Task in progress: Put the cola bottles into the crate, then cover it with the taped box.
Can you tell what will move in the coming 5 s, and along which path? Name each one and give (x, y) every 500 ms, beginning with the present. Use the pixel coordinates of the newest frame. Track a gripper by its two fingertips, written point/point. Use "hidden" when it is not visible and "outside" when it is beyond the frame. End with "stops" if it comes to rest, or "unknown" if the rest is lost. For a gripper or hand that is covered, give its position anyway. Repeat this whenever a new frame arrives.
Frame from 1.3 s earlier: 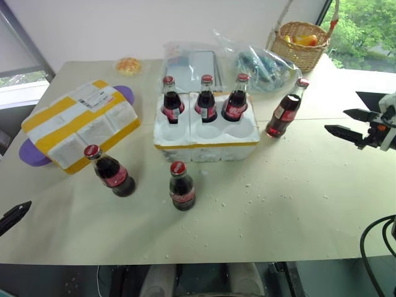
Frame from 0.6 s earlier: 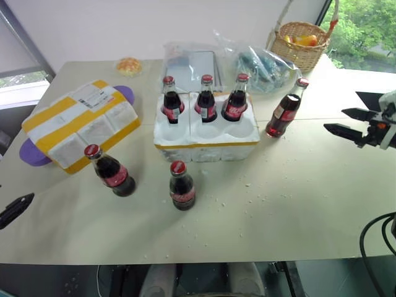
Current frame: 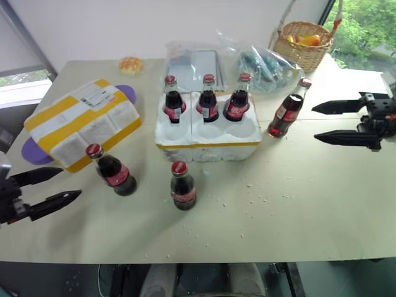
glass cola bottle: (113, 173) (115, 171) (118, 169) (121, 163) (144, 147) (166, 132) (181, 122) (178, 122) (176, 121) stops
glass cola bottle: (288, 111) (291, 111) (295, 112) (297, 112) (297, 112) (297, 112) (297, 112) (294, 112) (291, 112) stops
white foam box with yellow tape: (84, 124) (86, 123) (89, 121) (91, 120) (90, 119) (89, 119) (88, 118) (87, 119) stops
left gripper: (82, 191)/(64, 170) (101, 187)/(84, 167) (121, 182)/(105, 164) (140, 175)/(124, 158) (155, 159)/(143, 141) (170, 142)/(162, 123) (179, 132)/(174, 110) (169, 154)/(164, 128) (158, 176)/(154, 146) (149, 192)/(146, 160) (150, 192)/(147, 159)
right gripper: (314, 136)/(311, 110) (302, 143)/(298, 115) (291, 151)/(284, 120) (280, 157)/(271, 124) (275, 162)/(269, 131) (271, 168)/(268, 137) (266, 170)/(265, 139) (241, 179)/(239, 149) (217, 189)/(214, 159) (193, 199)/(190, 167) (179, 200)/(179, 173)

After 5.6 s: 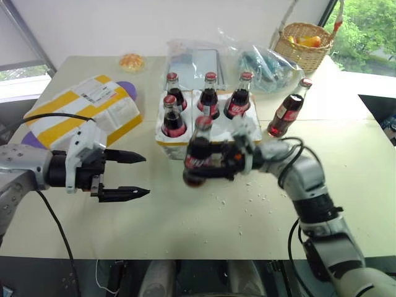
glass cola bottle: (198, 154) (201, 141) (203, 127) (205, 120) (209, 120) (209, 120) (209, 120) (207, 120) stops
glass cola bottle: (289, 111) (287, 110) (284, 109) (283, 109) (286, 110) (286, 110) (285, 110) (285, 109) (278, 69) (255, 90) (239, 116)
white foam box with yellow tape: (85, 120) (82, 121) (79, 122) (78, 122) (82, 121) (82, 121) (81, 121) (79, 122) stops
left gripper: (150, 191)/(147, 160) (156, 178)/(150, 147) (162, 165)/(152, 133) (173, 150)/(160, 121) (199, 148)/(185, 122) (201, 145)/(188, 116) (198, 144)/(185, 114) (195, 144)/(182, 114) (193, 146)/(180, 116) (192, 145)/(178, 116) (190, 144)/(176, 114)
right gripper: (186, 171)/(191, 150) (190, 155)/(195, 134) (193, 139)/(199, 118) (212, 129)/(226, 109) (272, 132)/(293, 118) (278, 117)/(302, 111) (269, 109)/(292, 102) (271, 106)/(288, 99) (259, 71)/(275, 62) (236, 95)/(251, 80) (222, 123)/(236, 104)

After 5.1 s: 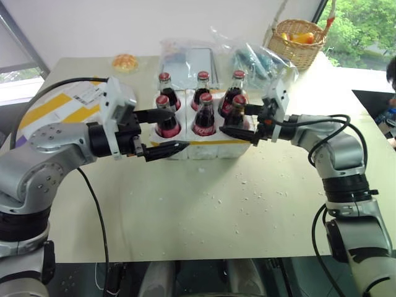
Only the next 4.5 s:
white foam box with yellow tape: (77, 123) (77, 123) (78, 122) (81, 119) (82, 115) (83, 112) (74, 86) (78, 33) (174, 27) (206, 79)
left gripper: (190, 144)/(175, 114) (133, 151)/(112, 121) (36, 183)/(9, 158) (24, 177)/(16, 166) (33, 162)/(27, 151) (43, 148)/(38, 136) (31, 112)/(28, 103) (16, 47)/(15, 38) (91, 30)/(90, 21) (140, 76)/(139, 67)
right gripper: (219, 129)/(233, 108) (264, 123)/(271, 96) (277, 129)/(275, 99) (275, 123)/(274, 92) (275, 120)/(276, 89) (276, 117)/(278, 86) (282, 117)/(286, 87) (295, 119)/(300, 93) (295, 125)/(303, 99) (296, 124)/(305, 99)

